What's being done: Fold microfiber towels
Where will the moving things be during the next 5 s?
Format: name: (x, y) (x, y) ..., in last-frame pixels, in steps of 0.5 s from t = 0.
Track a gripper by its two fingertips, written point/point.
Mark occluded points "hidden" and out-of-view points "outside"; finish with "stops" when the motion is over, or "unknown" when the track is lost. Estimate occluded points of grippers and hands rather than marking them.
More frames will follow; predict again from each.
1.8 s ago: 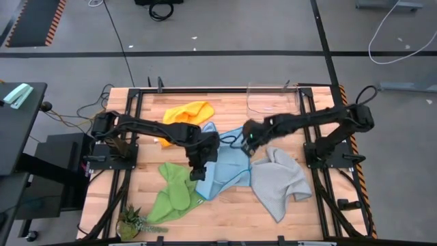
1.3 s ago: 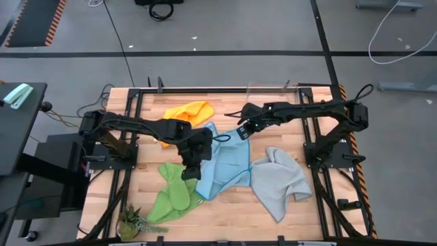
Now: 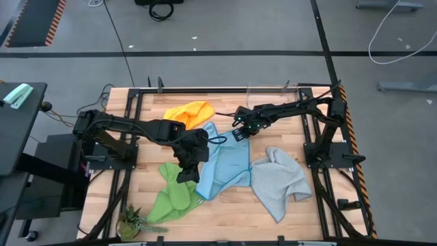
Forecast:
blue microfiber towel: (223, 161) (223, 161) (227, 156) (230, 156) (234, 157) (234, 157) (234, 158) (234, 158) (234, 160) (234, 164) (234, 166)
robot's left gripper: (198, 180)/(198, 183) (201, 180)/(201, 181) (212, 155)/(212, 155) (223, 117)/(224, 118) (224, 112)/(225, 114) (227, 108)/(229, 110) (226, 111)/(228, 113) (225, 113)/(228, 115) (228, 120)/(232, 121) (228, 121)/(231, 123) (224, 125)/(225, 127)
robot's right gripper: (243, 136)/(246, 135) (238, 134)/(239, 134) (246, 125)/(246, 125) (249, 120)/(249, 120) (246, 130)/(246, 130) (246, 131)/(246, 131) (244, 133)/(244, 133) (243, 136)/(243, 136) (240, 141)/(240, 141) (242, 151)/(242, 151) (237, 135)/(237, 135)

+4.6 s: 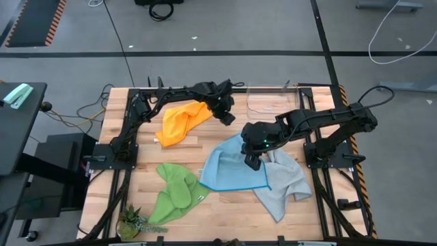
robot's left gripper: (226, 122)/(229, 125) (222, 126)/(223, 128) (217, 126)/(219, 128) (231, 141)/(231, 144) (232, 142)/(231, 148) (234, 138)/(232, 144) (231, 138)/(231, 144) (232, 139)/(232, 144) (235, 137)/(236, 141) (234, 132)/(235, 135) (234, 139)/(235, 143)
robot's right gripper: (242, 153)/(242, 153) (235, 130)/(235, 130) (242, 152)/(242, 152) (256, 156)/(256, 156) (254, 155)/(254, 155) (253, 154)/(253, 154) (250, 153)/(250, 153) stops

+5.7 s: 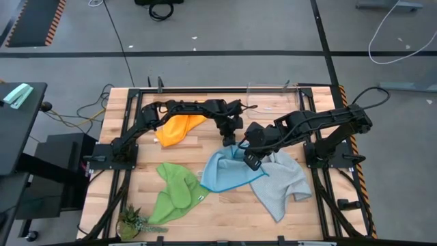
blue microfiber towel: (232, 167) (232, 166) (232, 150) (234, 133) (234, 124) (232, 125) (229, 132) (229, 132) (229, 135) (229, 138) (228, 139)
robot's left gripper: (234, 143)/(234, 144) (234, 137)/(234, 137) (223, 110)/(223, 110) (208, 96)/(209, 96) (200, 92)/(200, 92) (188, 97)/(188, 97) (184, 107)/(184, 107) (189, 104)/(189, 104) (195, 114)/(195, 114) (195, 128)/(195, 128) (196, 135)/(196, 135)
robot's right gripper: (249, 153)/(249, 153) (250, 148)/(250, 148) (261, 134)/(261, 134) (268, 114)/(268, 114) (267, 108)/(267, 108) (273, 114)/(273, 114) (269, 111)/(269, 111) (267, 111)/(267, 111) (263, 121)/(263, 121) (258, 141)/(258, 141) (256, 148)/(256, 148)

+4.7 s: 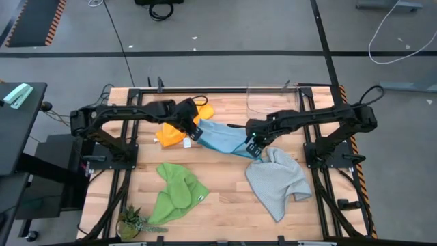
robot's left gripper: (197, 131)/(197, 131) (195, 136)/(195, 137) (196, 132)/(198, 134) (194, 120)/(196, 121) (199, 123)/(202, 123) (198, 121)/(201, 121) (198, 122)/(200, 122) (198, 122)/(201, 122) (199, 122)/(201, 122) (199, 123)/(201, 123) (203, 125)/(205, 125)
robot's right gripper: (256, 144)/(256, 144) (257, 151)/(257, 151) (258, 152)/(260, 150) (258, 141)/(261, 139) (254, 139)/(257, 136) (252, 139)/(256, 137) (251, 139)/(254, 137) (250, 139)/(253, 136) (249, 138)/(252, 136) stops

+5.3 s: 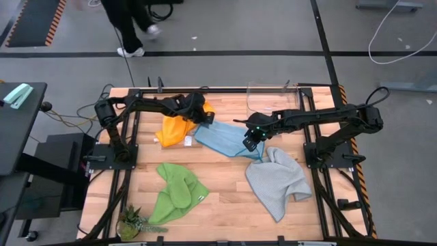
blue microfiber towel: (229, 139) (230, 137) (231, 137) (231, 138) (231, 138) (231, 138) (231, 136) (231, 127) (231, 118) (232, 124) (233, 141)
robot's left gripper: (209, 122)/(210, 122) (215, 114)/(215, 114) (213, 113)/(213, 113) (213, 113)/(213, 113) (213, 113)/(213, 113) (213, 112)/(213, 112) (214, 112)/(214, 112) (209, 103)/(209, 103) (197, 98)/(197, 98) (197, 113)/(197, 113) (196, 132)/(196, 132)
robot's right gripper: (247, 139)/(250, 136) (259, 139)/(263, 136) (262, 138)/(266, 138) (266, 137)/(271, 138) (265, 140)/(270, 140) (262, 138)/(268, 138) (264, 136)/(266, 136) (264, 129)/(264, 129) (274, 118)/(274, 118) (268, 123)/(268, 123) (272, 134)/(272, 134)

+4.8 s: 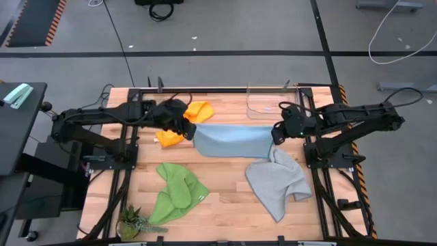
blue microfiber towel: (233, 140) (232, 145) (226, 158) (221, 153) (217, 148) (218, 141) (220, 128) (220, 131) (220, 148) (221, 152) (221, 139)
robot's left gripper: (195, 126)/(195, 126) (194, 143)/(194, 143) (183, 145)/(183, 145) (179, 153)/(179, 153) (175, 146)/(175, 146) (176, 132)/(176, 132) (181, 115)/(181, 115) (180, 124)/(180, 124) (181, 156)/(181, 156) (186, 154)/(186, 154) (187, 111)/(187, 111)
robot's right gripper: (274, 130)/(274, 130) (270, 144)/(270, 144) (267, 146)/(267, 146) (261, 152)/(261, 152) (258, 142)/(258, 142) (253, 133)/(253, 133) (256, 117)/(256, 117) (256, 127)/(256, 127) (256, 158)/(256, 158) (251, 156)/(251, 156) (252, 113)/(252, 113)

